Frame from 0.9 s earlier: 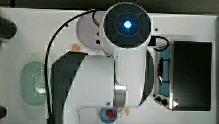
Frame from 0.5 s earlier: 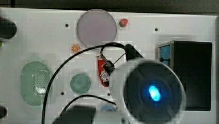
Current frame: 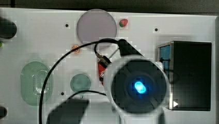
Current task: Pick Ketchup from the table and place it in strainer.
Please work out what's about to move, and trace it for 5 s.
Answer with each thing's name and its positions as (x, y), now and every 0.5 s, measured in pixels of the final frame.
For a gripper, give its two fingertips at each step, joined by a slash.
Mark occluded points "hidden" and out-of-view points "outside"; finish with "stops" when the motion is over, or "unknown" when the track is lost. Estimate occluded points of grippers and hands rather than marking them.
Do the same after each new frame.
red ketchup bottle: (103, 70) hidden hidden hidden (105, 69) (106, 69) (104, 67) (97, 64) (60, 72) (33, 79) (31, 83)
gripper: (127, 82)/(108, 65) (113, 78)/(94, 72) (114, 70)/(95, 71) (115, 72)/(98, 74) (112, 78)/(98, 79) (111, 77)/(100, 78) (110, 74)/(99, 76) (105, 74)/(92, 76) (61, 79)/(46, 80) (32, 93)/(18, 93) (35, 90)/(18, 90)

